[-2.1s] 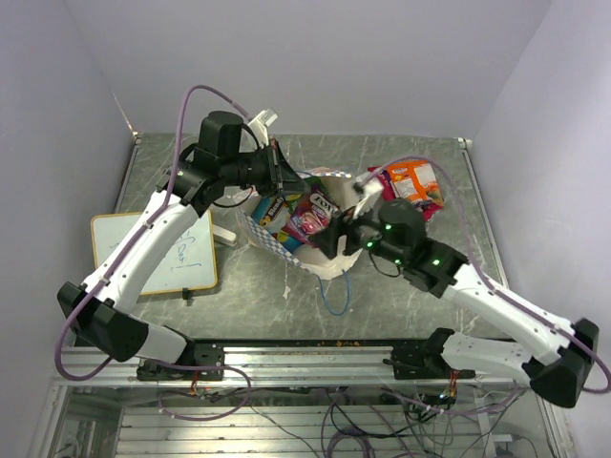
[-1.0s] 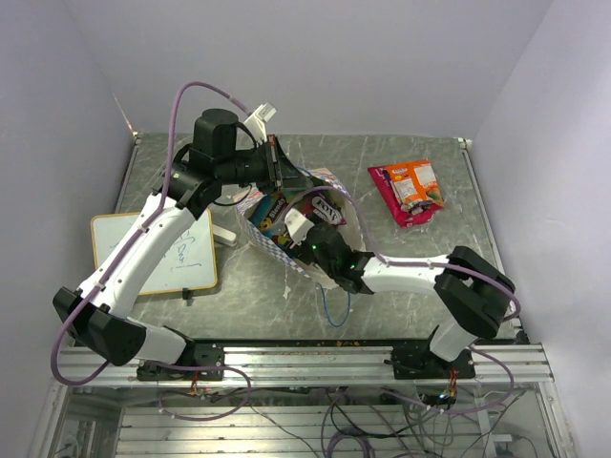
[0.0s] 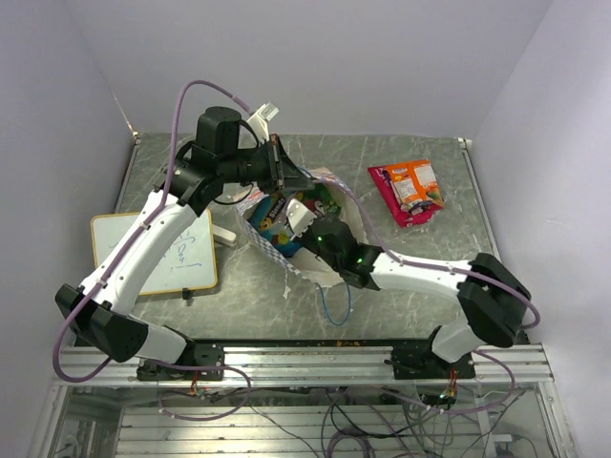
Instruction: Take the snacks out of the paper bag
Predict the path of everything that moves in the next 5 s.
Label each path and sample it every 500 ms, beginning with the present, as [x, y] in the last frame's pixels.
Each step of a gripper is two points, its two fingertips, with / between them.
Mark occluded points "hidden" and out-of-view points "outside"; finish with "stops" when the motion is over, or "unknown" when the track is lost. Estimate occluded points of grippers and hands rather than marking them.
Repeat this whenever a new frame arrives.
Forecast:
checkered paper bag: [300, 224] [298, 226] [298, 222] [301, 218] [300, 214] [298, 204] stops
purple Fox's candy bag: [315, 230] [317, 242] [323, 228] [335, 203] [352, 159] [378, 135] [393, 131] [413, 155] [421, 182] [420, 191] [419, 192]
blue Slendy snack bag: [277, 224] [277, 226] [280, 222] [283, 218] [284, 215] [283, 209] stops
small red candy packet: hidden hidden hidden hidden [329, 216] [325, 204] stops
robot's left gripper: [314, 185]/[314, 185] [318, 183]/[318, 183] [311, 187]/[311, 187] [298, 182]/[298, 182] stops
robot's right gripper: [304, 224]/[305, 222] [314, 242]/[315, 241] [322, 196]/[323, 196] [340, 196]/[341, 196] [370, 140]/[372, 140] [401, 120]/[402, 121] [414, 115]/[416, 116] [429, 126]/[430, 127] [432, 149]/[433, 150] [436, 157]/[437, 158] [430, 161]/[431, 161]

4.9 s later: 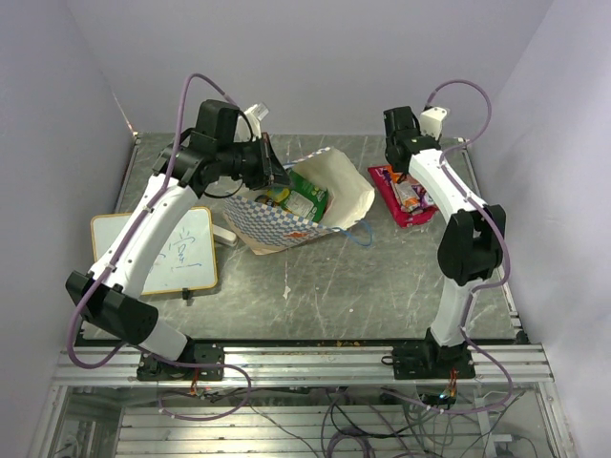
checkered paper bag: [298, 201] [298, 201] [298, 201] [298, 202] [305, 208] [311, 221] [316, 234] [317, 239] [316, 242] [314, 242] [311, 242]
green snack bag: [302, 197] [302, 197] [302, 197] [302, 197] [309, 204] hidden [326, 232] [325, 232] [326, 231] [326, 229] [324, 225]
blue Slendy snack bag: [281, 207] [281, 207] [281, 207] [281, 207] [288, 215] [292, 230] [289, 238] stops
robot's left gripper: [294, 183]/[294, 183] [293, 185]/[293, 185] [293, 185]/[293, 185] [296, 180]/[296, 180] [312, 199]/[312, 199] [340, 237]/[340, 237] [329, 220]/[329, 220] [337, 212]/[337, 212] [340, 210]/[340, 210] [339, 212]/[339, 212] [331, 214]/[331, 214]
robot's right gripper: [432, 161]/[433, 162] [420, 159]/[421, 160] [415, 168]/[416, 169] [414, 144]/[431, 156] [385, 171]/[408, 177] [338, 259]/[355, 256] [298, 302]/[312, 291] [313, 272]/[325, 254] [313, 251]/[326, 234] [306, 242]/[320, 226] [311, 230]/[313, 228]

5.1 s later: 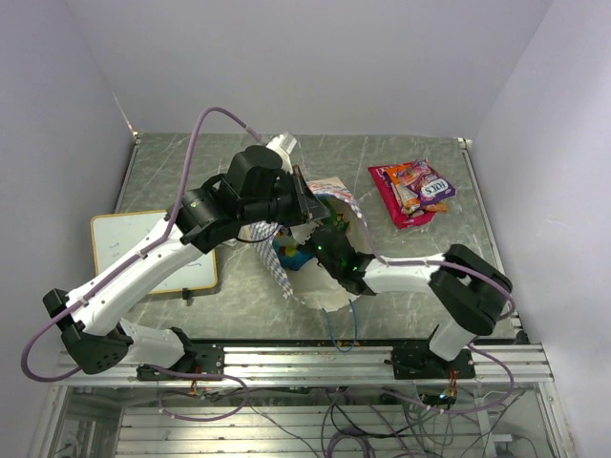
checkered paper bag: [310, 242] [307, 238] [308, 227] [308, 231] [308, 234] [308, 234] [308, 234] [308, 236] [307, 244] [305, 250] [305, 250]
green snack bag: [324, 224] [318, 253] [353, 219] [416, 174] [427, 216] [428, 247] [414, 261] stops
robot's left gripper: [329, 212]/[329, 212] [317, 189]/[317, 189] [321, 190]/[321, 190] [314, 189]/[314, 189] [311, 190]/[311, 190] [310, 192]/[310, 192] [315, 194]/[315, 194] [326, 186]/[326, 186] [333, 183]/[333, 183] [351, 190]/[351, 190] [341, 187]/[341, 187]
robot's right gripper: [311, 229]/[311, 228] [316, 260]/[316, 259] [366, 215]/[367, 214] [429, 170]/[431, 170] [431, 227]/[432, 227] [433, 245]/[437, 244] [403, 229]/[422, 219] [386, 206]/[404, 187] [319, 274]/[320, 253] [310, 271]/[306, 250] [305, 273]/[299, 250]

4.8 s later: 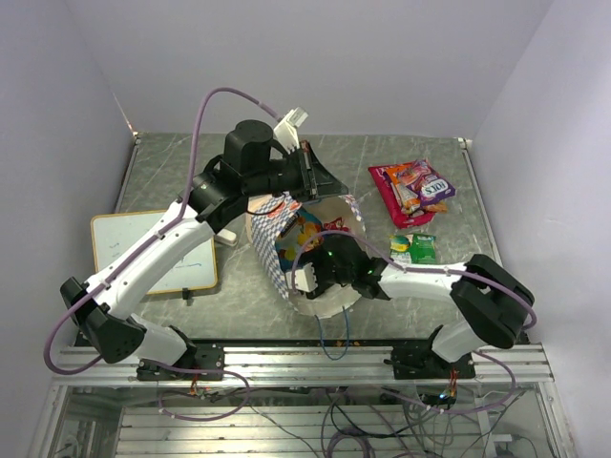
checkered paper bag: [305, 251] [305, 247] [304, 243] [302, 237] [301, 231] [300, 225] [300, 225] [300, 222] [301, 218] [299, 217] [296, 221]
blue Slendy snack bag: [300, 240] [295, 239] [291, 238] [309, 228] [333, 216] [363, 200] [395, 219] [420, 233] [422, 235] [410, 243] [402, 255]
small red candy packet: [335, 227] hidden hidden hidden hidden [333, 236] [333, 236] [333, 235] [333, 235] [332, 237] [331, 240]
robot's left gripper: [348, 190]/[348, 190] [332, 186]/[332, 186] [326, 186]/[326, 186] [318, 179]/[318, 179] [315, 177]/[315, 177] [298, 168]/[298, 168] [293, 169]/[293, 169] [292, 169]/[292, 169] [290, 170]/[290, 170] [286, 174]/[286, 174] [286, 176]/[286, 176]
robot's right gripper: [307, 275]/[302, 255] [294, 264]/[289, 243] [287, 246]/[287, 245] [291, 238]/[292, 237] [307, 213]/[308, 212] [373, 169]/[374, 168] [418, 149]/[420, 148] [436, 205]/[437, 204] [418, 215]/[419, 214] [398, 252]/[398, 251] [383, 281]/[383, 279]

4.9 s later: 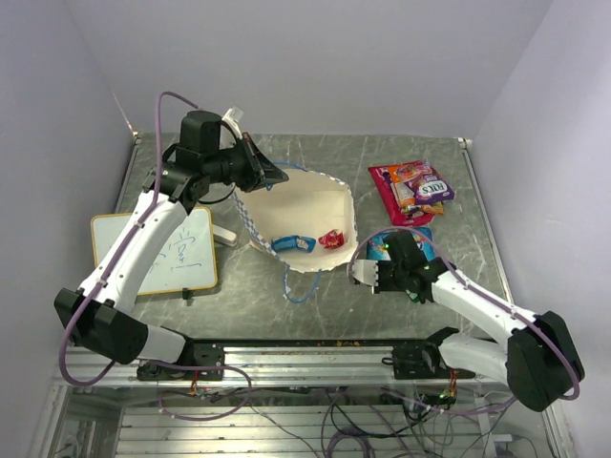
checkered paper bag: [296, 219] [299, 227] [300, 237] [299, 247] [298, 248] [297, 249] [298, 250] [298, 247] [295, 247] [294, 242] [293, 233]
small blue snack packet: [293, 244] [293, 245] [293, 246] [293, 247] hidden hidden hidden [301, 236] hidden [288, 263] [326, 213]
robot's left gripper: [286, 176]/[286, 176] [292, 178]/[292, 178] [317, 200]/[317, 200] [314, 196]/[314, 196] [313, 191]/[313, 191] [314, 190]/[314, 190] [314, 195]/[314, 195] [311, 197]/[311, 197] [306, 199]/[306, 199] [308, 185]/[308, 185] [307, 183]/[307, 183]
robot's right gripper: [383, 278]/[383, 277] [385, 271]/[389, 251] [378, 230]/[386, 206] [328, 273]/[326, 252] [286, 286]/[284, 261] [291, 267]/[294, 246] [293, 257]/[298, 237] [293, 244]/[297, 233] [293, 241]/[293, 239] [297, 253]/[297, 252] [332, 215]/[333, 213]

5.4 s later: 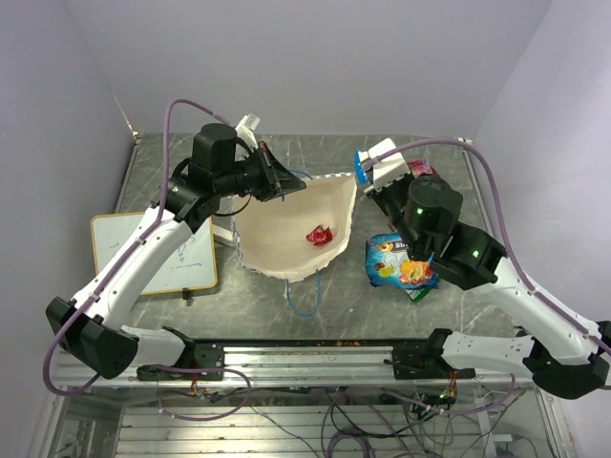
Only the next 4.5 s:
checkered paper bag: [292, 226] [292, 228] [292, 231] [294, 236] [296, 244] stops
small blue snack packet: [361, 167] [415, 195] [419, 238] [419, 248] [422, 251] [420, 248] [419, 246] [418, 245] hidden [414, 241]
robot's left gripper: [304, 184]/[304, 184] [300, 177]/[300, 177] [299, 178]/[299, 178] [303, 181]/[303, 181] [317, 191]/[317, 191] [325, 194]/[325, 194] [325, 193]/[325, 193] [326, 196]/[326, 196] [321, 201]/[321, 201] [318, 201]/[318, 201]
robot's right gripper: [385, 169]/[386, 168] [427, 188]/[428, 187] [422, 248]/[423, 248] [410, 259]/[423, 246] [387, 225]/[400, 203] [312, 279]/[310, 257] [298, 278]/[304, 258] [302, 257]/[315, 237] [316, 241]/[328, 226] [319, 239]/[320, 237]

